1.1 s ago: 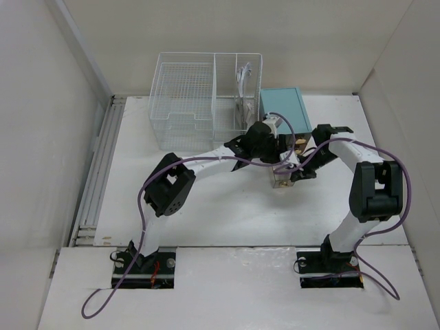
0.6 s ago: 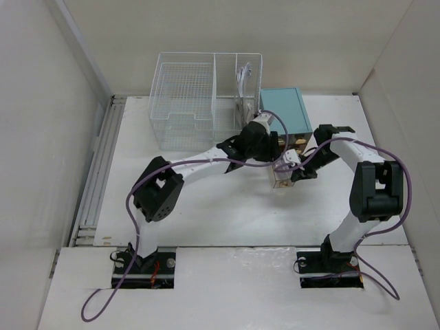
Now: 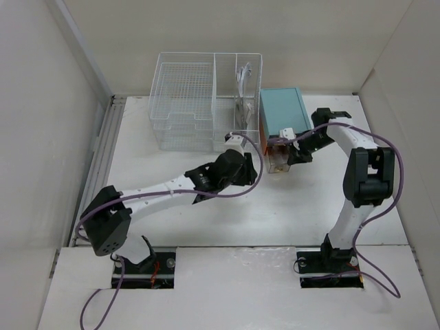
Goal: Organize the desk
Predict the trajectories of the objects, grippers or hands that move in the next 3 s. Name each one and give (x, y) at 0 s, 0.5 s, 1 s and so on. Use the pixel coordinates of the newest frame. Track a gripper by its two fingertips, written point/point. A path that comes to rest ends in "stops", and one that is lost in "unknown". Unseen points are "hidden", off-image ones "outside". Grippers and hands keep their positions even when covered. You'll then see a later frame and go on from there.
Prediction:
small clear drawer: (277, 157) (274, 146) (274, 146) (274, 142) stops
robot's left gripper: (247, 172)/(256, 173) (240, 190)/(250, 191) (237, 196)/(246, 196) (233, 198)/(242, 198) (231, 199)/(239, 199) (222, 195)/(243, 199) (186, 162)/(215, 161)
robot's right gripper: (288, 164)/(288, 164) (281, 156)/(282, 151) (284, 164)/(284, 164) (273, 161)/(273, 161) (275, 155)/(275, 155) (284, 148)/(285, 144) (317, 122)/(345, 115)

